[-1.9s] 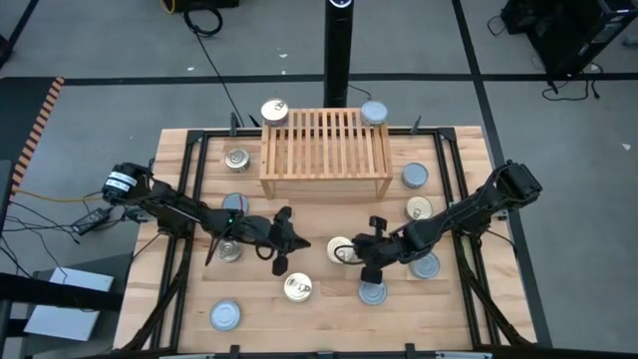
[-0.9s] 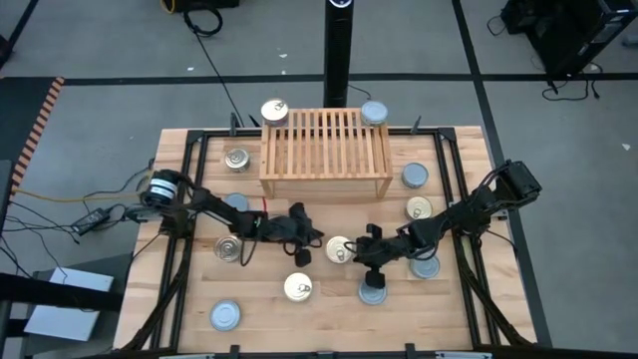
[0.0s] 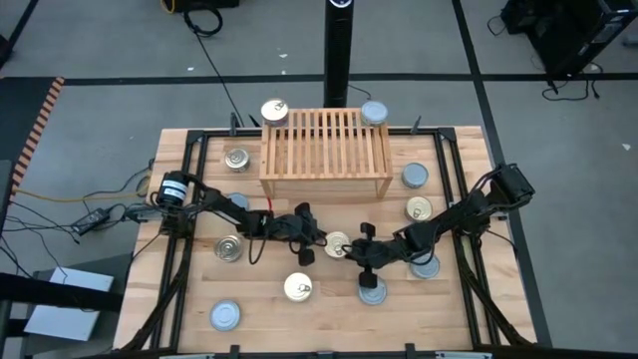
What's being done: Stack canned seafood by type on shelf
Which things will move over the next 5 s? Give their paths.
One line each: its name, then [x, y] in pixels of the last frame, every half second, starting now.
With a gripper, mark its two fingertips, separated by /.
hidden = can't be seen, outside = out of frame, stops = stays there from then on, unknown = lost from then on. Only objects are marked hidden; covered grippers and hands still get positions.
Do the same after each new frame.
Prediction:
robot's left gripper: [328, 238]/[328, 238] [324, 241]/[324, 242] [323, 240]/[323, 241] [312, 227]/[312, 227] [307, 228]/[307, 228] [307, 243]/[307, 245] [313, 239]/[317, 255] [321, 237]/[328, 257] [323, 238]/[329, 253] [325, 242]/[329, 255] [324, 236]/[330, 254]
robot's right gripper: [344, 255]/[344, 255] [333, 250]/[333, 249] [332, 242]/[332, 241] [332, 242]/[332, 242] [331, 243]/[331, 243] [331, 243]/[332, 243] [331, 243]/[331, 243] [332, 243]/[332, 243] [332, 243]/[332, 243] [332, 244]/[332, 243] [332, 237]/[332, 237]

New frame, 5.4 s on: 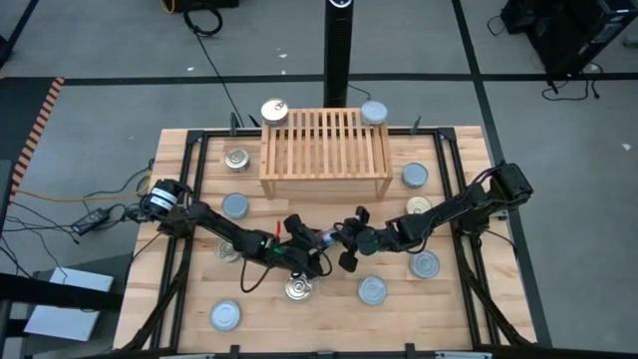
gold-lidded can with blue label: [326, 239] [325, 240] [317, 230] [294, 205] [279, 168] [272, 149] [271, 130] [271, 111] stops
robot's left gripper: [321, 230]/[328, 245] [323, 233]/[327, 246] [313, 223]/[316, 237] [281, 198]/[287, 212] [268, 163]/[276, 175] [263, 142]/[270, 155] [262, 109]/[268, 121] [262, 104]/[268, 116] [264, 104]/[270, 118] [264, 104]/[270, 118] [263, 102]/[268, 112]

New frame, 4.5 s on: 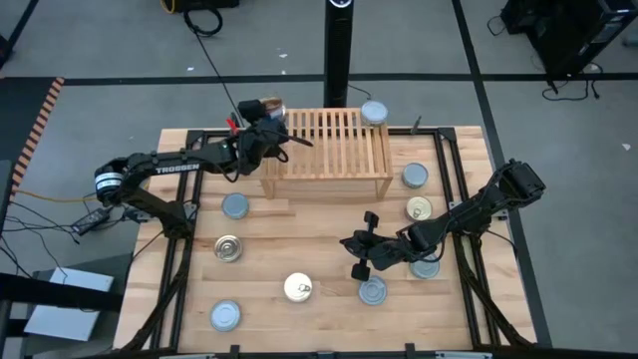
silver-lidded can with pink label: [275, 113] [275, 114] [275, 116] [275, 117] [275, 119] [275, 120] hidden hidden hidden hidden [281, 143]
robot's left gripper: [264, 104]/[270, 118] [263, 102]/[268, 112] [267, 107]/[270, 114] [270, 114]/[272, 121] [272, 116]/[274, 123] [270, 114]/[272, 119] [268, 105]/[270, 110] [266, 105]/[268, 110] [268, 116]/[269, 116] [275, 134]/[275, 134] [276, 148]/[276, 148]

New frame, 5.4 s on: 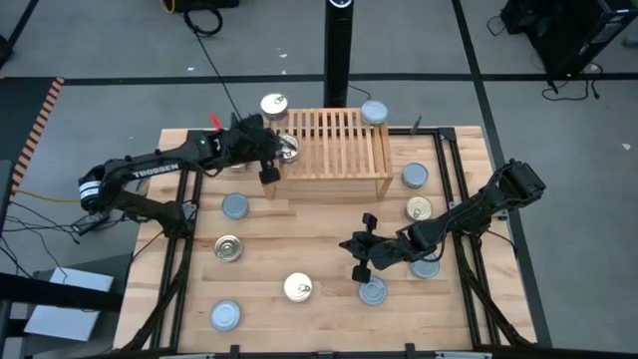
robot's left gripper: [282, 143]/[282, 144] [276, 112]/[277, 113] [278, 107]/[278, 107] [281, 106]/[282, 106] [274, 101]/[275, 101] [277, 110]/[277, 110] [282, 114]/[282, 114] [284, 110]/[285, 110] [292, 137]/[293, 138] [288, 144]/[288, 144] [280, 138]/[280, 139]

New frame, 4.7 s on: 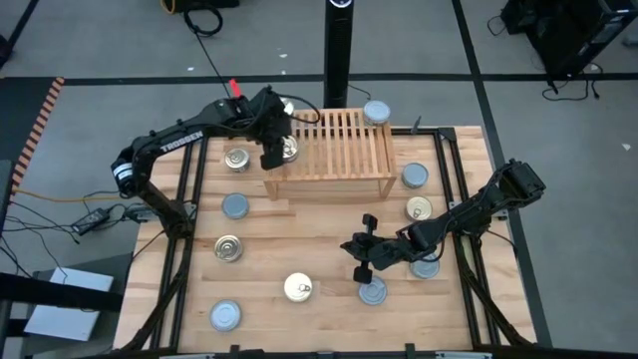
robot's left gripper: [283, 142]/[283, 142] [279, 135]/[279, 135] [279, 130]/[279, 130] [283, 136]/[284, 136] [283, 131]/[283, 131] [285, 125]/[286, 125] [278, 111]/[278, 111] [275, 114]/[275, 114] [281, 113]/[281, 113] stops

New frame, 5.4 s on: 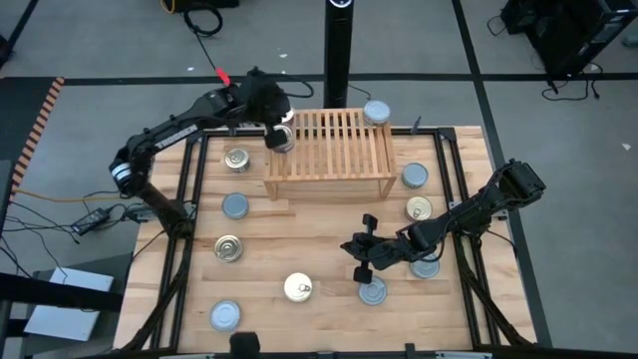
blue-grey can: [235, 206] [235, 206] [235, 206] [235, 206] [235, 206] [235, 206] [236, 206] [253, 214] [278, 231] [291, 238] [297, 240]
robot's left gripper: [285, 114]/[286, 114] [290, 156]/[290, 156] [283, 210]/[283, 210] [282, 222]/[282, 222] [269, 216]/[269, 216] [243, 209]/[245, 213] [242, 211]/[245, 216] [254, 220]/[255, 221] [279, 239]/[279, 239] [293, 251]/[293, 251] [297, 252]/[297, 252]
robot's right gripper: [341, 247]/[341, 246] [341, 248]/[341, 246] [342, 259]/[343, 258] [339, 255]/[339, 254] [338, 248]/[338, 247] [337, 246]/[337, 245] [336, 247]/[336, 246] [336, 249]/[336, 248] [337, 251]/[337, 250] [332, 250]/[332, 246] [325, 249]/[327, 231]

